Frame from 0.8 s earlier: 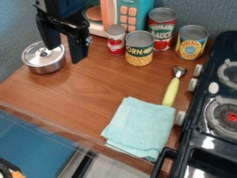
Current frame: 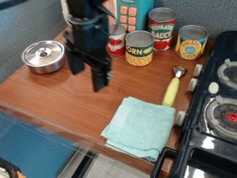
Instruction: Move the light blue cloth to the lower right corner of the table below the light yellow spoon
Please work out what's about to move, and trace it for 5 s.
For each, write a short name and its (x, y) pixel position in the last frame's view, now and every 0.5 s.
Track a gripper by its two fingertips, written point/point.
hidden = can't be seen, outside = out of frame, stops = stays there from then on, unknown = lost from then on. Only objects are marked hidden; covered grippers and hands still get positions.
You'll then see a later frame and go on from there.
light blue cloth: (140, 127) (140, 127) (140, 127) (140, 127) (139, 127) (130, 117) (117, 107) (110, 100) (109, 96) (107, 93) (105, 87)
black robot gripper: (77, 73)/(98, 90) (94, 89)/(114, 109) (112, 105)/(130, 127) (117, 116)/(134, 139) (113, 120)/(131, 140) (105, 110)/(123, 128) (91, 97)/(108, 115) (82, 85)/(100, 103) (81, 84)/(98, 100) (81, 85)/(97, 99) (79, 79)/(96, 93)

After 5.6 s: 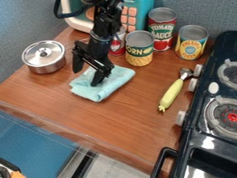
light blue cloth: (102, 80) (101, 83) (111, 106) (109, 96) (108, 85) (106, 81) (106, 90) (108, 106) (116, 110) (135, 120) (147, 125)
black robot gripper: (77, 72)/(93, 85) (74, 77)/(93, 89) (82, 98)/(102, 112) (81, 88)/(101, 101) (81, 77)/(100, 89) (79, 74)/(98, 85) (78, 83)/(97, 95) (78, 98)/(99, 112) (86, 103)/(107, 117) (105, 111)/(127, 126) (116, 116)/(139, 131)

